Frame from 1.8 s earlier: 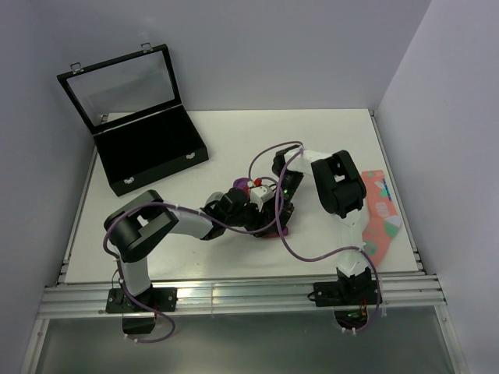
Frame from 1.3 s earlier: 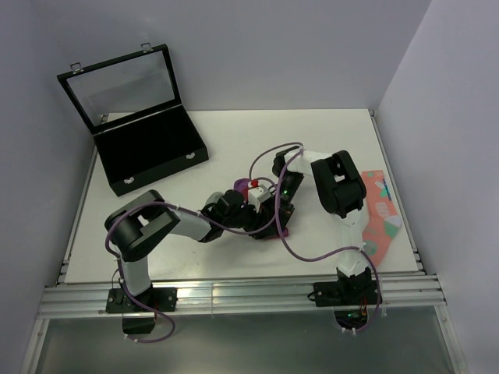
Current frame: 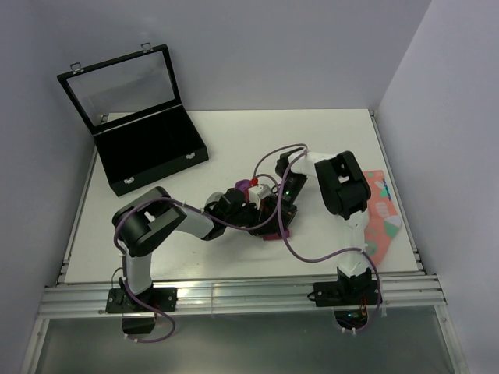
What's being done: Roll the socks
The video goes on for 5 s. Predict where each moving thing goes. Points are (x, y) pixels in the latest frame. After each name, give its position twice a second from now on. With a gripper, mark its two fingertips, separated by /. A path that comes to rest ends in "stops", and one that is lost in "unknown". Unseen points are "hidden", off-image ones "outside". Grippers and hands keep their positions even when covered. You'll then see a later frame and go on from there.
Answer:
robot's right gripper: (279, 235)/(280, 234) (280, 213)/(283, 211) (281, 200)/(287, 198) (277, 204)/(282, 202) (278, 207)/(280, 206) (285, 206)/(285, 206) (288, 204)/(289, 204) (289, 193)/(295, 190) (292, 211)/(296, 203) (281, 235)/(281, 222) (276, 247)/(275, 234)

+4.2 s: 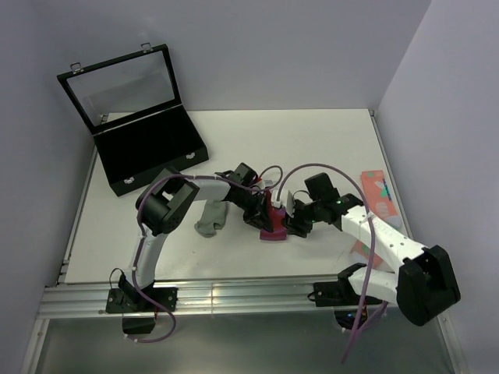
robot's left gripper: (271, 233)/(271, 233) (269, 236)/(269, 236) (269, 236)/(269, 236) (269, 236)/(269, 236) (266, 233)/(269, 232) (262, 218)/(266, 217) (256, 212)/(260, 211) (247, 209)/(251, 208) (252, 210)/(256, 210) (259, 210)/(265, 215) (266, 212)/(271, 218)
robot's right gripper: (286, 232)/(288, 220) (278, 240)/(277, 227) (275, 246)/(273, 233) (274, 240)/(273, 235) (272, 239)/(272, 235) (272, 238)/(271, 233) (271, 237)/(271, 233) (272, 236)/(272, 232) (277, 230)/(277, 227) stops

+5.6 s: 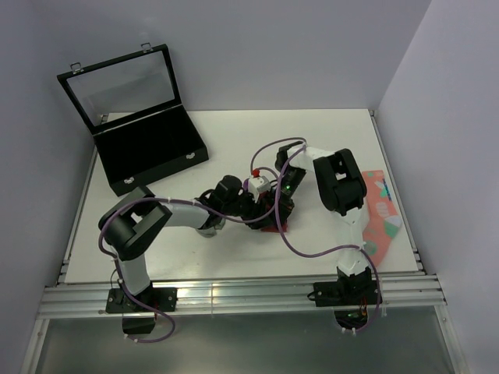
red and purple sock: (267, 204) (269, 205) (274, 206) (278, 207) (281, 209) (283, 213) (284, 218) (281, 224) (279, 226) stops
robot's left gripper: (268, 217)/(273, 224) (269, 221)/(273, 226) (276, 226)/(276, 226) (283, 225)/(283, 225) (283, 226)/(283, 226) (279, 229)/(279, 229) (280, 234)/(280, 234) (277, 243)/(277, 243) stops
robot's right gripper: (277, 228)/(277, 227) (278, 229)/(278, 227) (281, 231)/(282, 229) (288, 229)/(292, 224) (288, 225)/(292, 219) (285, 208)/(289, 203) (303, 200)/(308, 194) (294, 231)/(296, 220) (288, 245)/(288, 231) (284, 254)/(282, 239) (285, 251)/(284, 238)

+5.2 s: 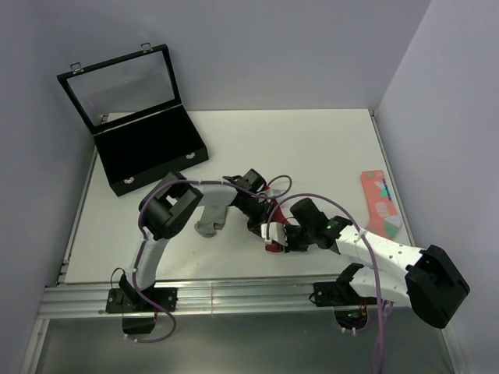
red and purple sock: (276, 224) (273, 221) (271, 219) (271, 219) (271, 219) (270, 218) stops
robot's left gripper: (274, 243)/(274, 243) (262, 227)/(266, 225) (258, 214)/(265, 212) (250, 213)/(260, 211) (254, 207)/(264, 205) (259, 207)/(259, 207) (255, 202)/(255, 202) (253, 201)/(253, 201) (252, 200)/(252, 200) (245, 200)/(249, 199) (235, 209)/(242, 208)
robot's right gripper: (284, 247)/(284, 241) (280, 243)/(280, 238) (280, 243)/(280, 238) (280, 242)/(279, 237) (280, 242)/(279, 237) (280, 242)/(279, 237) (278, 246)/(277, 242) (276, 239)/(276, 236) (276, 236)/(276, 234) stops

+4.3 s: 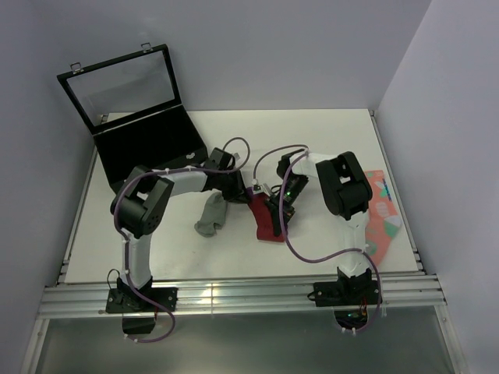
red and purple sock: (267, 215) (268, 215) (269, 215) (269, 215) (269, 215) (269, 215) (269, 215) (270, 215) (270, 215) (275, 216) (278, 216)
robot's left gripper: (249, 201)/(250, 201) (237, 202)/(243, 200) (262, 212)/(269, 216) (269, 224)/(276, 231) (270, 227)/(276, 233) (272, 230)/(274, 232) (271, 230)/(275, 233) (271, 231)/(273, 234) (272, 233)/(272, 233) (277, 230)/(277, 230) (280, 230)/(280, 230)
robot's right gripper: (276, 235)/(276, 234) (276, 234)/(277, 234) (276, 234)/(277, 233) (276, 234)/(277, 233) (276, 234)/(277, 233) (276, 234)/(277, 233) (276, 234)/(277, 233) (276, 234)/(277, 234) (276, 235)/(278, 234) (279, 225)/(284, 222) (290, 208)/(295, 205)

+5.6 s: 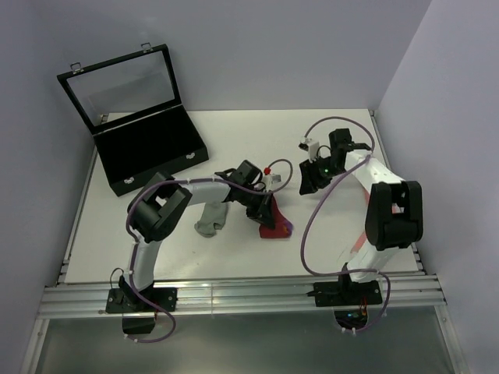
red and purple sock: (274, 218) (270, 217) (266, 220) (262, 222) (261, 222) (261, 222) (259, 220) (258, 218) stops
robot's left gripper: (273, 228)/(273, 228) (269, 227)/(269, 227) (266, 230)/(266, 230) (263, 233)/(263, 233) (261, 234)/(261, 234) (261, 234)/(261, 234) (259, 232)/(260, 231) (254, 214)/(258, 214) (250, 203)/(255, 202) (238, 189)/(243, 188) (225, 198)/(227, 196)
robot's right gripper: (300, 193)/(306, 188) (293, 212)/(296, 203) (284, 235)/(283, 221) (274, 244)/(271, 229) (270, 243)/(265, 229) (268, 240)/(267, 234) (267, 239)/(266, 235) (266, 238)/(265, 234) (265, 238)/(264, 234) (265, 237)/(264, 234) (264, 233)/(264, 231)

